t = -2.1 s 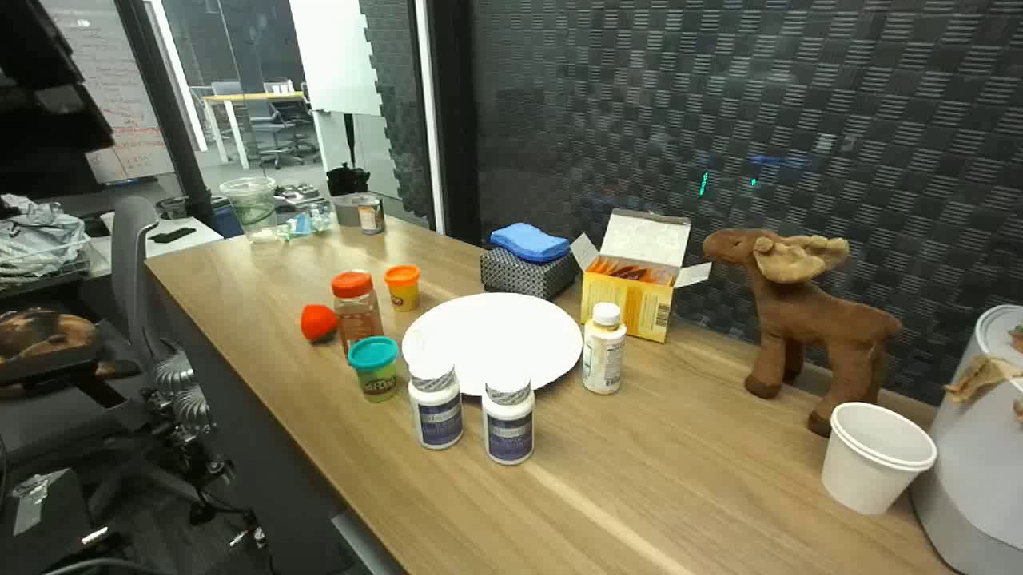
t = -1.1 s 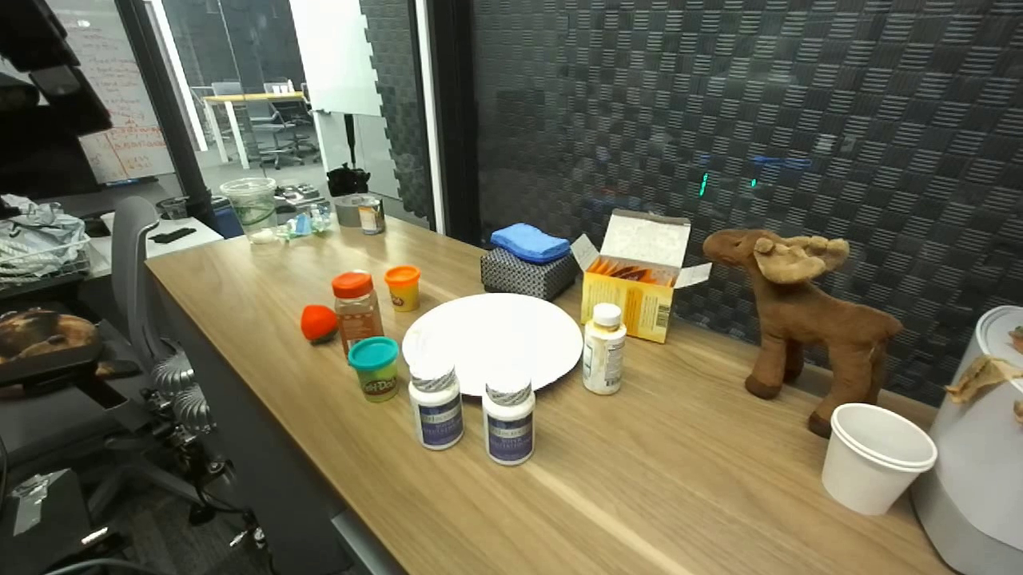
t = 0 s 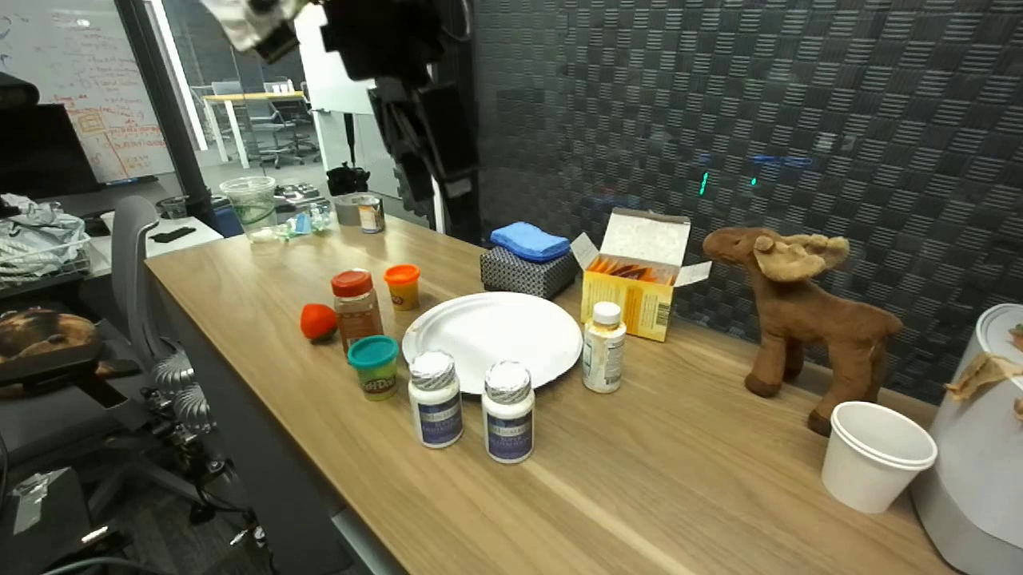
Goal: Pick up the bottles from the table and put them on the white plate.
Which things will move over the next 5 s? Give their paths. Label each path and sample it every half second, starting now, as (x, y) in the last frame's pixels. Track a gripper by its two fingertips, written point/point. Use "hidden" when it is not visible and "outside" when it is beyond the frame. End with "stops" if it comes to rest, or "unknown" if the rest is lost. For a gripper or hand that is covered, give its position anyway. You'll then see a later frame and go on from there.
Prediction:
white bottle with pale yellow label: (603, 350) (603, 350) (603, 350) (604, 350) (597, 328) (563, 292) (511, 272) (506, 290) (517, 303) stops
gripper: (456, 218)/(420, 197) (558, 289)/(516, 260) (618, 322)/(571, 289) (619, 329)/(595, 311) (613, 327)/(598, 316) (576, 252)/(561, 244) (501, 246)/(489, 239) (511, 268)/(499, 261) (525, 284)/(513, 276) (533, 235)/(501, 219) (485, 73)/(446, 77)

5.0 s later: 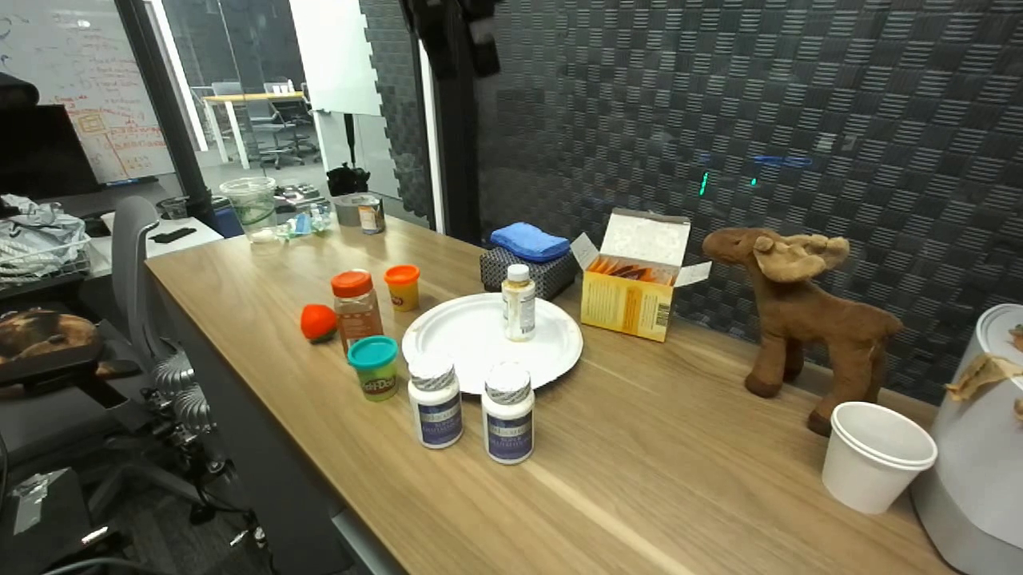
white bottle with purple label: (508, 414) (508, 414) (508, 414) (508, 414) (508, 414) (508, 414) (509, 410) (511, 380) (513, 351) (484, 304) (493, 325)
gripper: (485, 73)/(446, 77) outside (440, 121)/(387, 118) (423, 285)/(377, 247) (438, 366)/(398, 307) (499, 387)/(456, 327) (506, 417)/(463, 355) (514, 411)/(491, 382) (515, 354)/(493, 333) (475, 291)/(454, 279) (487, 321)/(467, 307)

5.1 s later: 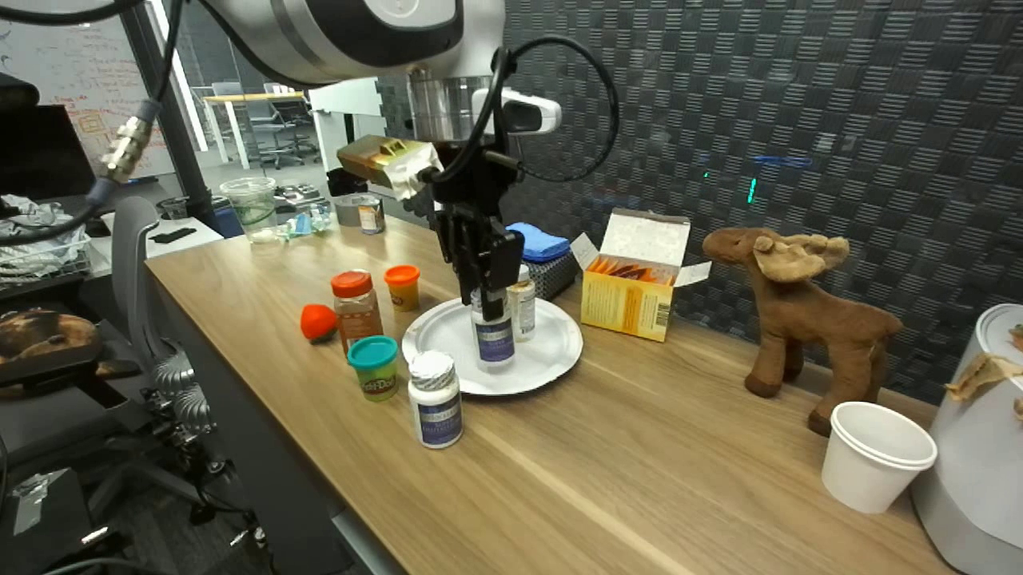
white bottle with purple label: (494, 327) (507, 329) (519, 330) stops
gripper: (491, 318)/(472, 304) (513, 306)/(494, 292) (526, 321)/(503, 305) (535, 251)/(486, 228) (498, 204)/(449, 185) (494, 228)/(448, 204) (494, 318)/(454, 276) (466, 384)/(429, 331) (445, 402)/(408, 345) (455, 397)/(416, 347) (452, 403)/(430, 375)

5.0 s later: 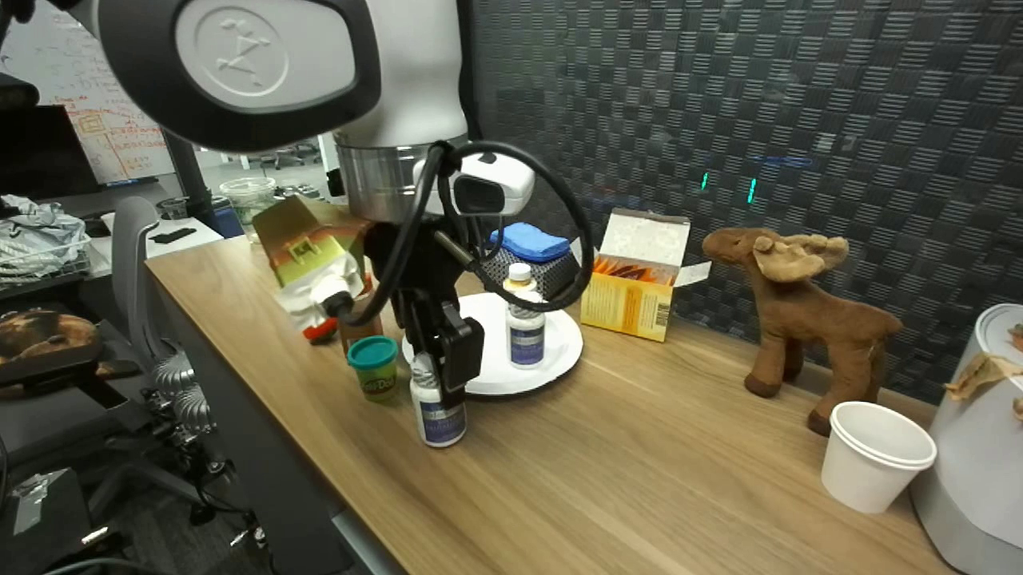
white bottle with purple label: (438, 399) (443, 359) (463, 349) (486, 345) (510, 342) stops
gripper: (452, 403)/(430, 375) (458, 364)/(436, 338) (468, 334)/(444, 314) (505, 325)/(480, 308) (527, 339)/(497, 320) (526, 341)/(477, 310) (483, 328)/(445, 290) (422, 390)/(381, 345) (381, 387)/(329, 345) (348, 398)/(283, 365) (364, 390)/(298, 369)

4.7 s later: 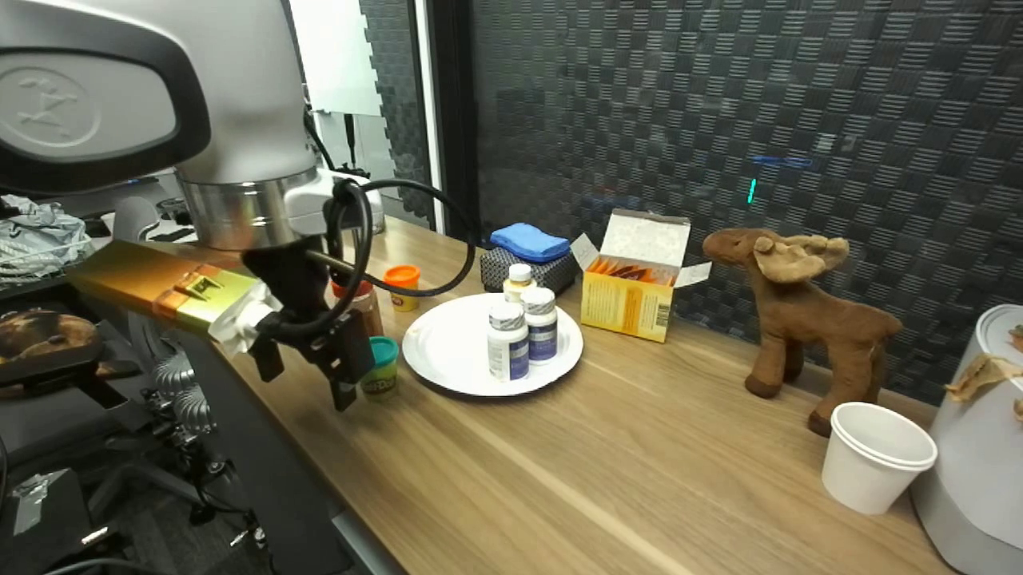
Play-Doh tub with teal lid: (374, 367) (376, 367) (378, 366) (382, 364) (390, 343) (398, 321) (424, 328) (445, 347) (452, 353) stops
gripper: (343, 403)/(276, 377) (384, 373)/(319, 357) (403, 364)/(339, 351) (412, 370)/(374, 363) (412, 349)/(376, 341) (423, 324)/(390, 314) (449, 336)/(419, 323) (469, 355)/(440, 339) (474, 361)/(446, 343) (475, 365)/(449, 347) (478, 360)/(436, 324)

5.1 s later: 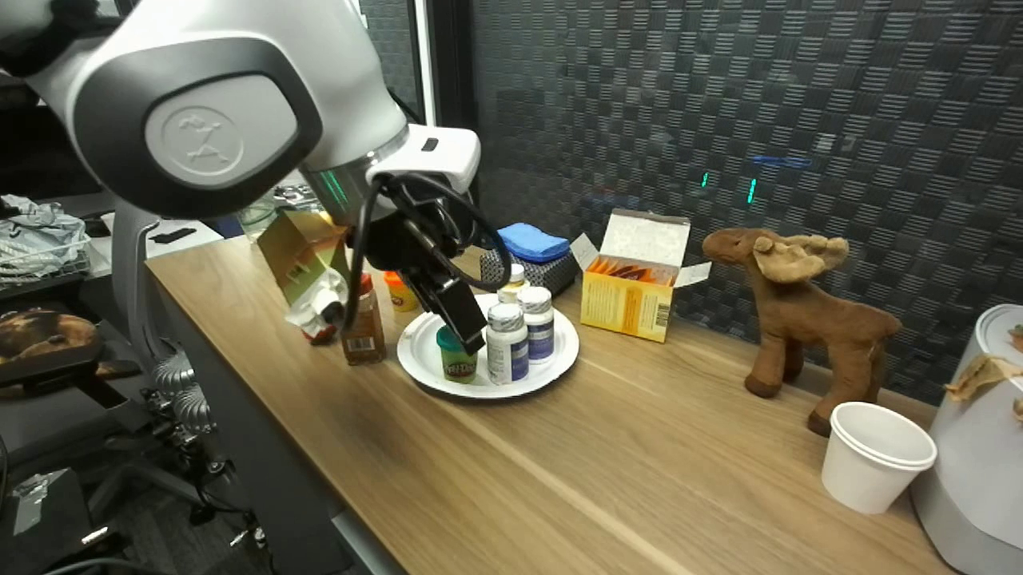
spice bottle with red cap: (358, 316) (358, 316) (358, 316) (358, 316) (358, 316) (358, 316) (358, 316) (364, 315) (368, 299) (379, 279) (424, 278)
gripper: (474, 348)/(435, 309) (378, 286)/(361, 257) (331, 242)/(329, 222) (376, 278)/(379, 253) (370, 284)/(382, 252) (347, 294)/(364, 258) (330, 310)/(346, 275) (341, 305)/(347, 286) (345, 298)/(349, 279) (353, 252)/(351, 239) (408, 253)/(405, 240)

